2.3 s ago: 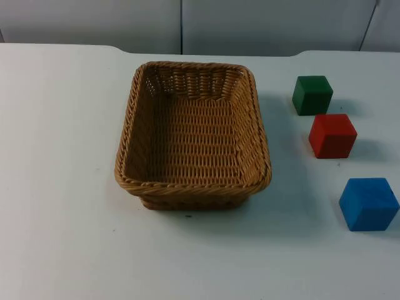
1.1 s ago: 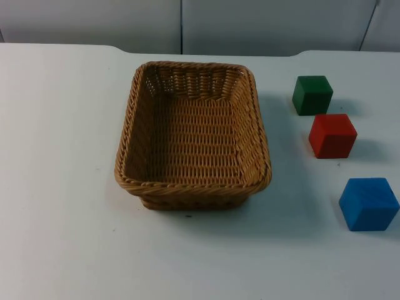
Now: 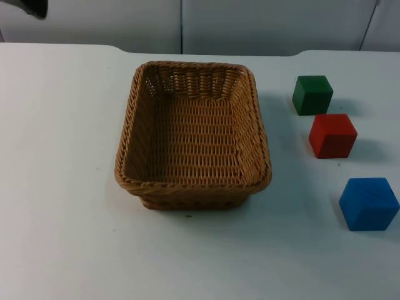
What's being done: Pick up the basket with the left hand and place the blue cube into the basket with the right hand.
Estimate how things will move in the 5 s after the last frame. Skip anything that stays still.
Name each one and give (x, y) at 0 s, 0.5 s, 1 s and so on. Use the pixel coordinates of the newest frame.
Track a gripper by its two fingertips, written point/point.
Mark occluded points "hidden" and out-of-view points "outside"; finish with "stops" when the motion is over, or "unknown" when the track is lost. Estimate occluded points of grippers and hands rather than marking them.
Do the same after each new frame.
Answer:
brown wicker basket: (193, 134) (193, 134) (193, 134) (193, 134) (193, 134) (194, 136) (197, 129) (185, 102) (142, 87) (87, 121) (76, 123)
robot's left gripper: (8, 48)/(67, 33) (96, 113)/(146, 102) (122, 148)/(169, 135) (144, 167)/(189, 154) (152, 172)/(183, 163) (161, 169)/(175, 165) (167, 166)/(173, 164) (164, 121)/(170, 119) (88, 132)/(95, 129) (24, 171)/(31, 167) (19, 161)/(26, 157)

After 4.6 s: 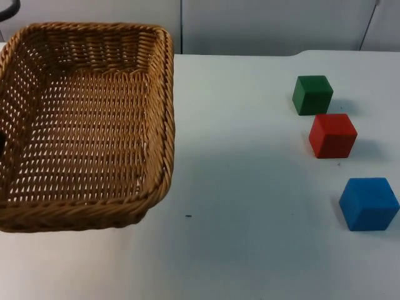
brown wicker basket: (76, 128) (76, 121) (75, 119) (75, 119) (75, 118) (76, 118) (76, 117) (78, 119) (82, 125) (85, 131) (96, 145)
blue cube: (369, 204) (369, 204) (369, 204) (369, 204) (370, 204) (372, 203) (375, 201) (345, 170) (266, 93) (188, 17) (104, 69)
robot's left gripper: (22, 168)/(29, 165) (19, 161)/(26, 157) (19, 161)/(25, 157) (19, 161)/(25, 157) (20, 159)/(27, 155) (20, 159)/(27, 155) (20, 159)/(27, 155) (20, 159)/(27, 155) (20, 159)/(27, 155) (31, 169)/(38, 165) (54, 185)/(60, 181)
robot's right gripper: outside outside outside outside (391, 190)/outside (360, 229)/outside (381, 230)/outside (389, 197)/outside (334, 58)/(373, 53) outside (113, 105)/(148, 98)

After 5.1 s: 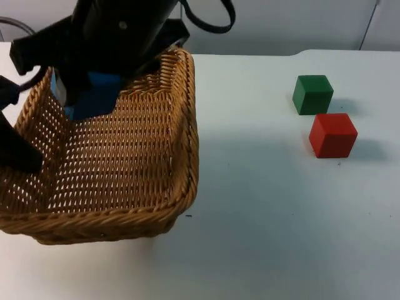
brown wicker basket: (99, 149) (98, 152) (97, 155) (96, 154) (96, 155) (97, 156) (91, 152) (87, 148) (90, 158) stops
blue cube: (87, 86) (100, 106) (97, 120) (87, 127) (85, 131) (87, 132) (81, 130) (77, 128) (81, 141) stops
robot's left gripper: (58, 186)/(64, 182) (59, 187)/(65, 183) (59, 191)/(65, 187) (57, 190)/(64, 187) (60, 193)/(67, 190) (59, 192)/(65, 188) (55, 190)/(62, 186) (51, 182)/(57, 179) (62, 196)/(67, 194) (59, 201)/(73, 194) (45, 204)/(82, 189)
robot's right gripper: (108, 115)/(141, 107) (124, 134)/(156, 124) (123, 149)/(155, 139) (116, 151)/(170, 133) (113, 58)/(174, 42) outside outside (352, 39)/outside outside outside outside

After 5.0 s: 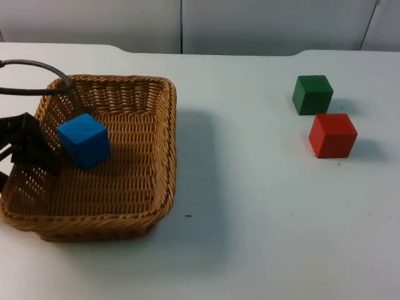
robot's left gripper: (45, 204)/(82, 189) (6, 149)/(50, 136) outside outside outside outside outside stops

